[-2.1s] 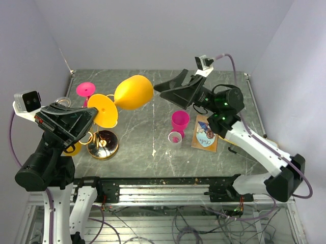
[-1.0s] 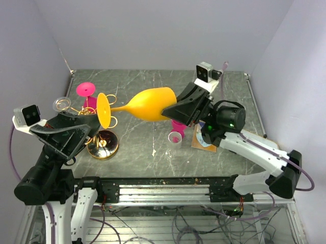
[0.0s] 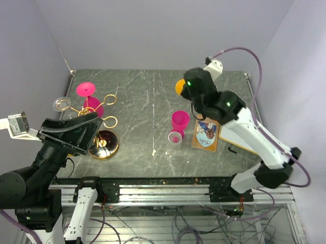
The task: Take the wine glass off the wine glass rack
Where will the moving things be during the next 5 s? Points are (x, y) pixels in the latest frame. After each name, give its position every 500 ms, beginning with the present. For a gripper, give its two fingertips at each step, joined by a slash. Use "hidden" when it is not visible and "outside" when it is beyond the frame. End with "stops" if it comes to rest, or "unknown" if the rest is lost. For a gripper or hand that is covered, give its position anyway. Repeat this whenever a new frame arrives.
orange wine glass: (192, 90) (192, 98) (189, 105) (189, 107) stops
robot's left gripper: (95, 112)/(99, 116) (88, 115)/(99, 121) (89, 112)/(101, 118) (91, 113)/(101, 117) (90, 116)/(99, 118) (89, 120)/(98, 118) (97, 113)/(106, 107) (97, 85)/(109, 75) (81, 86)/(98, 75) (79, 103)/(90, 89) (79, 99)/(88, 87)
robot's right gripper: (186, 85)/(186, 85) (187, 91)/(188, 91) (183, 99)/(183, 100) (183, 104)/(184, 104) (182, 104)/(185, 106) (177, 95)/(194, 103) (184, 90)/(202, 98) (186, 90)/(204, 92) (191, 95)/(210, 95) (197, 94)/(216, 94) (200, 95)/(219, 96)

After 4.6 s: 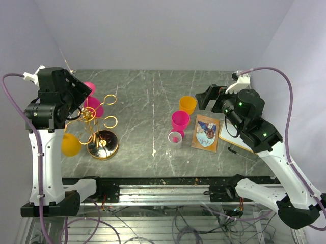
pink wine glass: (91, 100) (91, 100) (91, 100) (90, 100) (90, 101) (87, 102) (84, 104) (84, 105) (84, 105) stops
robot's left gripper: (78, 102)/(89, 89) (78, 99)/(88, 87) (79, 97)/(86, 88) (78, 98)/(85, 90) (79, 94)/(82, 91) (80, 91)/(81, 90) (79, 91)/(80, 90) (82, 89)/(82, 89) (81, 92)/(81, 92) (83, 94)/(83, 94) (85, 95)/(85, 95)

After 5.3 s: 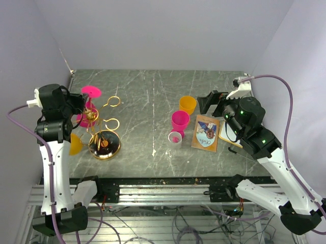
pink wine glass: (88, 107) (93, 102) (100, 97) (103, 97) (105, 98) (109, 103) (111, 106) (111, 109) (111, 114) (113, 107) (116, 97)
gold wine glass rack: (100, 132) (102, 131) (103, 131) (105, 133) (105, 133) (106, 134) stops
robot's left gripper: (86, 95)/(86, 95) (90, 91)/(90, 91) (92, 87)/(92, 87) (93, 90)/(93, 90) (93, 91)/(93, 91) (95, 95)/(95, 95) (96, 98)/(96, 98) (94, 99)/(94, 99) (96, 102)/(96, 102) (99, 94)/(99, 94) (103, 86)/(103, 86)
robot's right gripper: (198, 97)/(218, 96) (198, 97)/(218, 96) (198, 97)/(217, 96) (197, 97)/(216, 97) (196, 98)/(215, 97) (194, 98)/(213, 97) (193, 97)/(212, 96) stops

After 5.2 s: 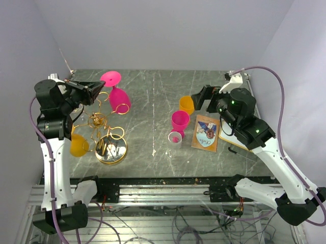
pink wine glass: (117, 94) (128, 75) (141, 75) (149, 89) (161, 96) (176, 84) (179, 88) (155, 105) (155, 118) (158, 126) (160, 129)
robot's left gripper: (103, 82)/(103, 82) (114, 64)/(114, 64) (117, 76)/(117, 76) (120, 88)/(120, 88) (128, 90)/(122, 89) (121, 101)/(119, 99) (99, 101)/(104, 98) (83, 106)/(94, 104) (74, 108)/(89, 108) (66, 110)/(83, 108) (66, 111)/(84, 109)
robot's right gripper: (193, 95)/(212, 95) (186, 95)/(203, 95) (166, 93)/(166, 90) (166, 104)/(157, 97) (174, 106)/(173, 106) (183, 86)/(183, 85) (176, 90)/(177, 90) (152, 111)/(153, 111) (148, 123)/(149, 123) (152, 129)/(153, 129) (155, 133)/(155, 132)

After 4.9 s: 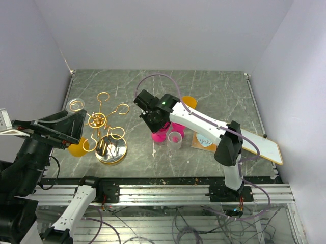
robot's left gripper: (66, 110)/(84, 109) (66, 111)/(83, 109) (75, 107)/(91, 102) (101, 84)/(117, 75) (69, 75)/(80, 61) (54, 105)/(69, 92) (63, 113)/(75, 104) (67, 110)/(74, 102) (70, 109)/(76, 103) (70, 107)/(73, 103) (69, 106)/(71, 103)
robot's right gripper: (154, 132)/(155, 132) (154, 133)/(157, 131) (157, 118)/(172, 109) (182, 113)/(199, 104) (185, 117)/(201, 107) (181, 121)/(196, 109) (178, 124)/(192, 111) (177, 124)/(190, 112) stops

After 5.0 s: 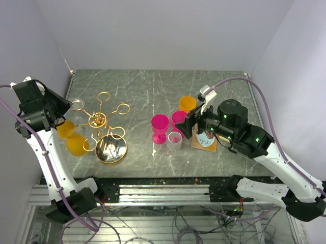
clear wine glass: (77, 113) (75, 113) (76, 110) (80, 109) (87, 105) (87, 92) (91, 71) (114, 58) (131, 77) (139, 93) (141, 94)
robot's left gripper: (69, 106)/(71, 103) (71, 103)/(72, 101) (72, 98)/(72, 98) (75, 97)/(75, 97) (82, 95)/(82, 95) (79, 84)/(79, 84) (74, 55)/(74, 55) (101, 52)/(101, 52) (119, 76)/(119, 76) (112, 88)/(112, 88) (114, 90)/(114, 90)
robot's right gripper: (176, 124)/(189, 111) (175, 124)/(189, 111) (176, 123)/(191, 110) (176, 124)/(191, 110) (176, 123)/(192, 110) (177, 122)/(193, 109) (174, 119)/(190, 107) (157, 110)/(172, 100) (160, 101)/(162, 98) (173, 96)/(162, 87) (163, 95)/(157, 93)

